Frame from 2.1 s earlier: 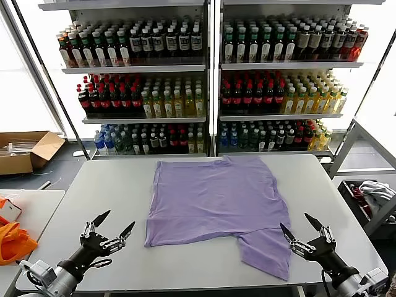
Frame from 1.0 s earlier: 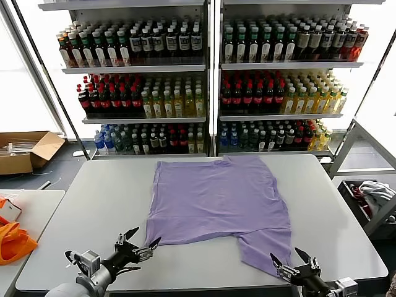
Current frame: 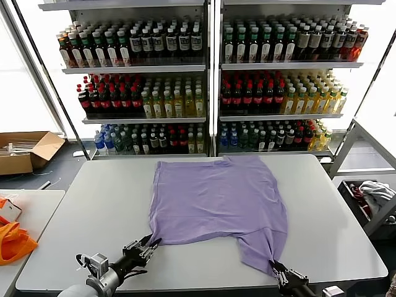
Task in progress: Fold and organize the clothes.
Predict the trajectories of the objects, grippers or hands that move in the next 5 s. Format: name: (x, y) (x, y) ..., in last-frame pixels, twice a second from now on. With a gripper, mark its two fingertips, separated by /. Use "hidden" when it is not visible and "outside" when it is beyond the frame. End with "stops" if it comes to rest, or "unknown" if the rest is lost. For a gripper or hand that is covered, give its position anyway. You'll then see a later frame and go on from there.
purple T-shirt: (221, 206) (220, 207) (217, 214) (213, 218) (211, 206) (210, 201) (210, 199) (210, 199) (210, 199) (209, 199) (207, 205)
robot's left gripper: (154, 235)/(162, 238) (155, 240)/(157, 240) (149, 245)/(150, 245) (141, 244)/(142, 245) (143, 218)/(144, 219) (147, 204)/(148, 204) (146, 198)/(149, 200) (132, 203)/(147, 207) (135, 214)/(154, 218) (141, 218)/(148, 219) (144, 222)/(145, 222)
robot's right gripper: (270, 264)/(269, 264) (268, 263)/(267, 264) (268, 271)/(266, 272) (274, 260)/(272, 261) (269, 215)/(267, 216) (261, 191)/(259, 191) (254, 187)/(249, 188) (279, 196)/(261, 197) (283, 222)/(265, 222) (270, 227)/(266, 227) (268, 230)/(266, 230)

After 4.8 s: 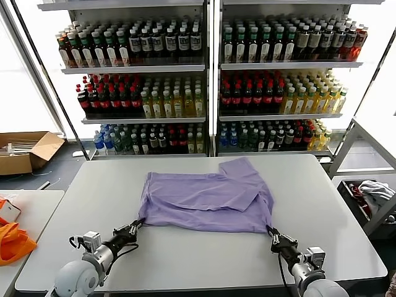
purple T-shirt: (209, 199) (206, 213) (203, 226) (201, 235) stops
robot's left gripper: (144, 220)/(146, 220) (142, 231)/(143, 231) (127, 250)/(129, 250) (116, 258)/(123, 259) (105, 238)/(126, 242) (116, 209)/(137, 215) (124, 196)/(143, 200) (127, 198)/(145, 203) (133, 205)/(146, 209) (143, 206)/(145, 206) (142, 200)/(143, 200)
robot's right gripper: (267, 229)/(266, 229) (270, 236)/(269, 236) (273, 257)/(271, 257) (283, 253)/(272, 255) (299, 224)/(276, 229) (279, 190)/(260, 196) (261, 179)/(244, 183) (249, 177)/(232, 181) (242, 181)/(230, 184) (234, 181)/(232, 182) (237, 178)/(236, 178)

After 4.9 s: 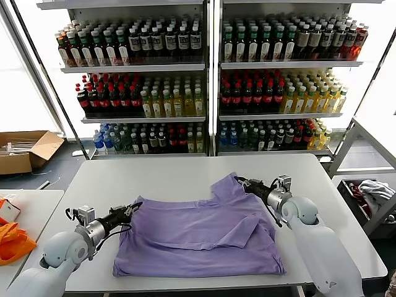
purple T-shirt: (202, 235) (202, 236) (200, 247) (200, 255) (201, 255) (201, 255) (201, 255) (201, 255) (199, 254) (184, 250) (135, 235)
robot's left gripper: (142, 201)/(143, 202) (140, 204)/(141, 205) (138, 222)/(140, 222) (129, 238)/(133, 240) (114, 233)/(131, 241) (103, 234)/(129, 238) (109, 242)/(135, 242) (121, 253)/(136, 252) (127, 253)/(129, 253) (112, 236)/(113, 236) (69, 199)/(70, 199)
robot's right gripper: (236, 178)/(235, 178) (247, 191)/(246, 191) (257, 225)/(256, 225) (263, 249)/(262, 250) (283, 232)/(274, 236) (328, 210)/(304, 215) (340, 213)/(314, 216) (343, 212)/(316, 214) (342, 210)/(316, 213) (340, 207)/(313, 210) (335, 208)/(309, 211)

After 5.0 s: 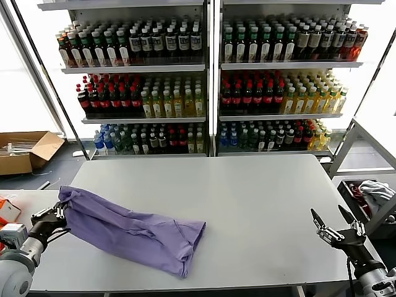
purple T-shirt: (135, 235) (157, 238) (163, 239) (170, 241) (170, 241) (170, 241) (171, 242) (166, 241) (139, 233) (147, 228) (154, 224)
robot's left gripper: (69, 199)/(70, 199) (129, 202)/(131, 203) (179, 219)/(180, 220) (186, 231)/(195, 233) (153, 215)/(175, 219) (130, 207)/(151, 209) (141, 218)/(155, 219) (148, 225)/(151, 225) (102, 213)/(104, 212) (44, 189)/(46, 188) (135, 211)/(137, 211)
robot's right gripper: (335, 208)/(309, 211) (328, 210)/(303, 213) (326, 216)/(301, 219) (325, 214)/(300, 217) (320, 214)/(296, 216) (320, 217)/(295, 219) (322, 218)/(297, 220) (324, 215)/(299, 218) (320, 212)/(296, 215) stops

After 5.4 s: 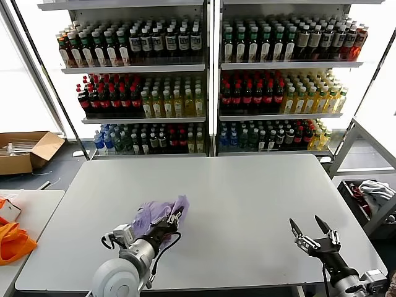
purple T-shirt: (160, 220) (179, 225) (179, 225) (179, 224) (177, 223) (194, 223) (206, 224) stops
robot's left gripper: (180, 210)/(182, 210) (185, 191)/(195, 186) (150, 178)/(168, 169) (139, 183)/(157, 173) (135, 188)/(154, 179) (132, 190)/(150, 180) (131, 191)/(149, 181) (130, 190)/(150, 182) (126, 186)/(147, 181) (122, 184)/(143, 182) (116, 184)/(139, 184)
robot's right gripper: (313, 218)/(288, 220) (287, 214)/(265, 217) (238, 221)/(217, 224) (217, 235)/(195, 235) (211, 234)/(199, 234) (224, 232)/(222, 232) (257, 212)/(249, 214) (240, 192)/(219, 196) (206, 211)/(184, 216) (238, 182)/(214, 186) (304, 190)/(279, 190)

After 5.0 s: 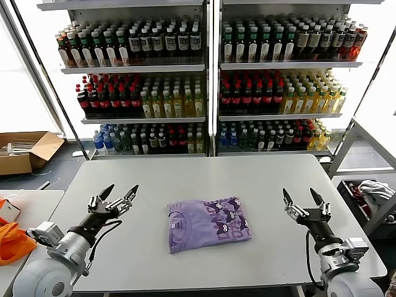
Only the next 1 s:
robot's left gripper: (116, 184)/(139, 184) (112, 183)/(135, 186) (109, 186)/(132, 190)
robot's right gripper: (304, 190)/(279, 190) (329, 194)/(301, 194) (334, 198)/(305, 199)

